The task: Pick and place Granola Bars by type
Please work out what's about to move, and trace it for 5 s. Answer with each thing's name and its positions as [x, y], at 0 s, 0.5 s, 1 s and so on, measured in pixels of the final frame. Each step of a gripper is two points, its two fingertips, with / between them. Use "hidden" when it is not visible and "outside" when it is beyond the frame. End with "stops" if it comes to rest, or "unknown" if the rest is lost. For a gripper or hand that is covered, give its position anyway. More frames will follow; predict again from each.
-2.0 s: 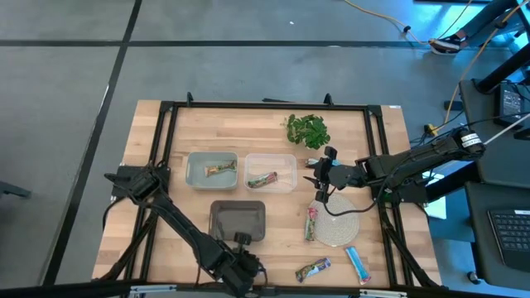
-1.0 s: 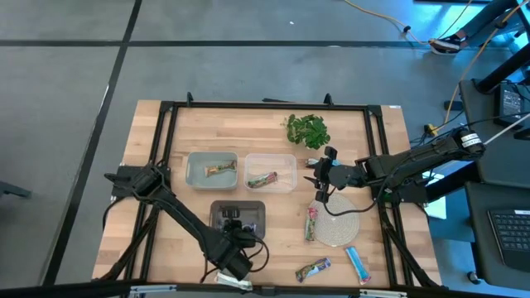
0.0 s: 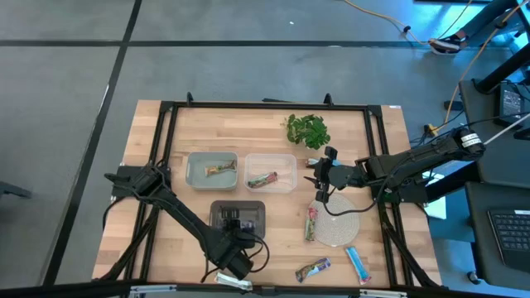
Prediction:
white and green granola bar: [234, 282] [234, 282] [234, 282] [234, 282] [234, 282] hidden hidden hidden hidden hidden [224, 255]
robot's left gripper: [237, 225]/[237, 233] [247, 252]/[247, 263] [251, 261]/[251, 276] [261, 258]/[262, 273] [265, 261]/[263, 281] [251, 278]/[248, 296] [238, 273]/[237, 291] [240, 273]/[238, 291] [238, 271]/[236, 288] [236, 278]/[235, 285] [230, 271]/[229, 275]

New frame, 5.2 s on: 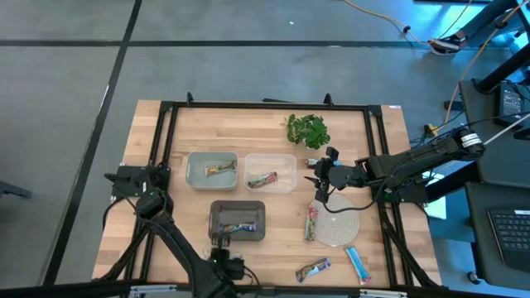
white and green granola bar: [224, 255] [218, 209] [216, 177] [218, 169] [220, 168] [220, 168] [220, 169] [219, 172] stops
robot's left gripper: [224, 253]/[223, 257] [230, 216]/[230, 220] [207, 171]/[208, 174] [211, 174]/[212, 177] [220, 168]/[221, 171] [223, 165]/[224, 169] [223, 167]/[223, 170] [217, 164]/[218, 171] [231, 166]/[230, 174] [231, 171]/[230, 179] [231, 171]/[230, 180]
robot's right gripper: [305, 177]/[307, 168] [306, 177]/[308, 168] [307, 178]/[309, 168] [306, 177]/[308, 168] [305, 177]/[308, 168] [305, 187]/[307, 178] [308, 188]/[311, 180] [308, 183]/[312, 176] [306, 193]/[311, 186] [308, 221]/[316, 215] [304, 226]/[319, 217]

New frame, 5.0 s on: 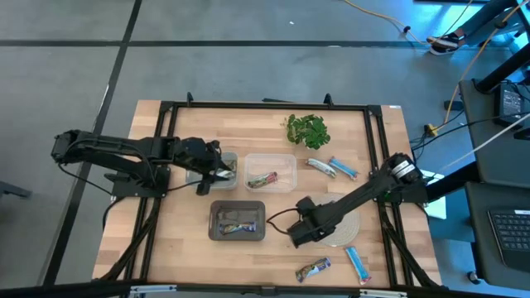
robot's right gripper: [304, 226]/[319, 217] [305, 227]/[317, 219] [309, 225]/[313, 221] [290, 209]/[293, 205] [274, 174]/[275, 169] [268, 180]/[268, 174] [275, 200]/[274, 188] [309, 247]/[306, 235] [310, 274]/[306, 262] stops

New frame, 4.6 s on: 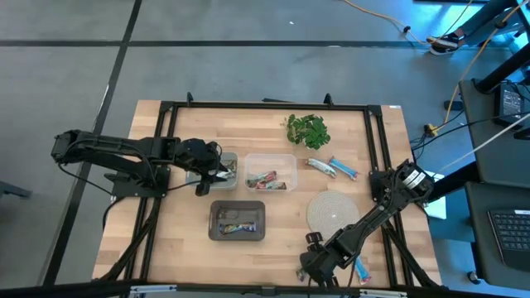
purple and blue granola bar: [313, 270] [313, 268] [311, 265] [308, 261] [305, 257] [265, 235] [241, 223] [237, 218] [237, 214] stops
robot's right gripper: [314, 273]/[311, 261] [311, 274]/[308, 262] [308, 267]/[306, 259] [307, 266]/[306, 262] [303, 261]/[302, 257] [269, 238]/[269, 234] [242, 222]/[242, 218] [242, 221]/[242, 217] [246, 223]/[245, 214] [302, 237]/[306, 225] [345, 257]/[354, 248]

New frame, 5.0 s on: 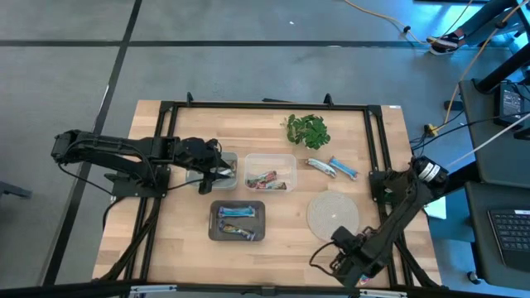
blue and pink granola bar: [358, 265] [358, 265] [359, 265] hidden [299, 208] hidden [277, 178] stops
robot's left gripper: [231, 169]/[230, 177] [231, 159]/[231, 168] stops
robot's right gripper: [345, 257]/[354, 248] [350, 264]/[360, 255] [353, 263]/[358, 258] [337, 264]/[339, 261] [299, 217]/[300, 212] [279, 178]/[279, 174] [275, 173]/[274, 169] [276, 176]/[276, 167] [295, 172]/[296, 160] [308, 175]/[310, 164] [316, 169]/[320, 158]

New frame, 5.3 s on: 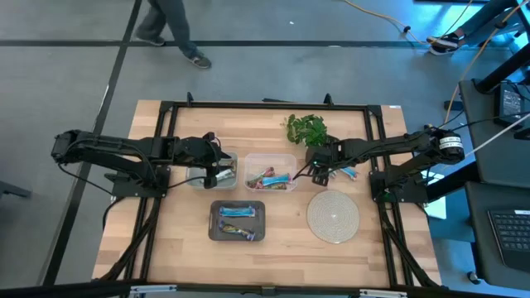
white and green granola bar: [321, 167] [321, 167] [321, 167] [321, 167] [314, 168] [307, 168] [299, 170] [290, 180] [284, 190] [279, 194] [276, 197]
robot's left gripper: [232, 158]/[232, 167] [232, 158]/[232, 167] [232, 158]/[232, 167] [232, 158]/[232, 167] [232, 158]/[232, 167] [232, 158]/[232, 167] [238, 154]/[239, 162] [255, 182]/[252, 192] [270, 188]/[268, 198] [270, 192]/[267, 201] [268, 198]/[264, 207]
robot's right gripper: [315, 168]/[319, 155] [314, 169]/[319, 156] [315, 170]/[320, 158] [315, 171]/[319, 161] [316, 170]/[317, 166] [312, 168]/[314, 164] [286, 170]/[286, 164] [274, 181]/[273, 175] [267, 195]/[265, 189] [268, 200]/[266, 195] [263, 202]/[261, 196]

